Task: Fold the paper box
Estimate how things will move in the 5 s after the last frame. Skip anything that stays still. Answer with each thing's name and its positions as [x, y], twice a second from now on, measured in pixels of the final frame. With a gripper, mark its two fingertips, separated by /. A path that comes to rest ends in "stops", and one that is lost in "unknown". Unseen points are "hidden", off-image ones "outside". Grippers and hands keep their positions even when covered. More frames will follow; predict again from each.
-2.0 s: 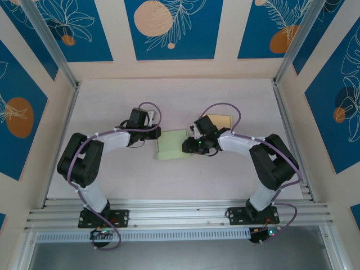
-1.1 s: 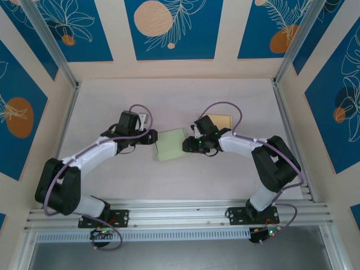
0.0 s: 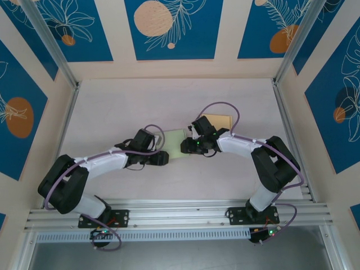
green paper box: [172, 145] [173, 143] [174, 142] [174, 141] [175, 140] [175, 139] [175, 137] stops
robot's left gripper: [156, 159]/[167, 159] [156, 156]/[165, 156] [157, 154]/[165, 154] [158, 154]/[165, 154] [159, 152]/[165, 152] [158, 149]/[164, 150] [158, 145]/[165, 149] [157, 141]/[164, 144] [152, 130]/[164, 137] [153, 96]/[163, 103] [177, 104]/[183, 107]
robot's right gripper: [182, 149]/[189, 150] [183, 150]/[189, 150] [183, 147]/[193, 148] [182, 139]/[191, 139] [182, 139]/[190, 139] [182, 138]/[190, 139] [183, 138]/[189, 139] [183, 138]/[190, 139] [182, 140]/[189, 140] [179, 137]/[191, 137] [171, 161]/[179, 159]

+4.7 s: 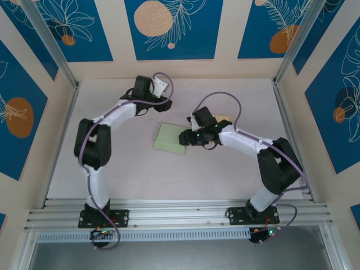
robot's left gripper: [165, 99]/[172, 103] [179, 108]/[183, 110] [178, 119]/[178, 119] [178, 121]/[178, 121] [176, 124]/[177, 124] [174, 124]/[174, 124] [174, 124]/[174, 124] [173, 125]/[173, 125] [172, 124]/[172, 124] stops
robot's right gripper: [181, 141]/[190, 141] [168, 165]/[176, 163] [165, 160]/[173, 158] [168, 152]/[176, 151] [170, 149]/[178, 149] [170, 150]/[178, 149] [184, 154]/[191, 153] [189, 145]/[189, 145] [188, 146]/[188, 146] [171, 154]/[171, 154] [160, 148]/[161, 148]

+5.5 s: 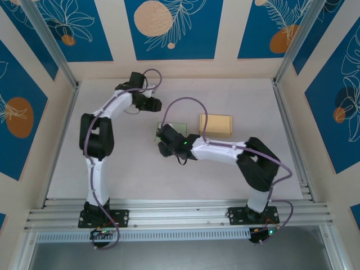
green paper box: [171, 136] [171, 135] [171, 134] [171, 133] [170, 132] [170, 130] [171, 127] stops
robot's left gripper: [152, 108]/[160, 109] [147, 137]/[158, 142] [151, 132]/[159, 147] [153, 134]/[158, 150] [155, 132]/[157, 142] [154, 137]/[154, 139] [155, 135]/[156, 137] [155, 129]/[158, 139] [136, 116]/[148, 132] [105, 138]/[126, 144] [105, 141]/[125, 144]
robot's right gripper: [163, 146]/[169, 144] [184, 138]/[196, 138] [182, 137]/[194, 138] [179, 134]/[191, 136] [176, 134]/[186, 135] [177, 132]/[186, 133] [176, 124]/[185, 125] [177, 123]/[189, 124] [187, 123]/[203, 123] [231, 131]/[251, 136] [237, 130]/[257, 132]

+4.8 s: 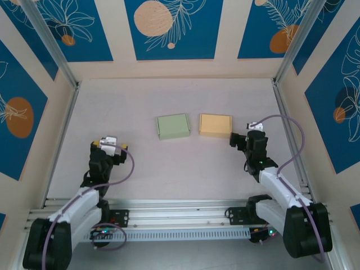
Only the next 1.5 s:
robot's left gripper: [101, 142]/[122, 145] [110, 132]/[129, 135] [108, 127]/[127, 128] [108, 127]/[127, 129]
robot's right gripper: [236, 133]/[257, 136] [236, 127]/[256, 129] [231, 127]/[250, 127] [229, 126]/[247, 127]

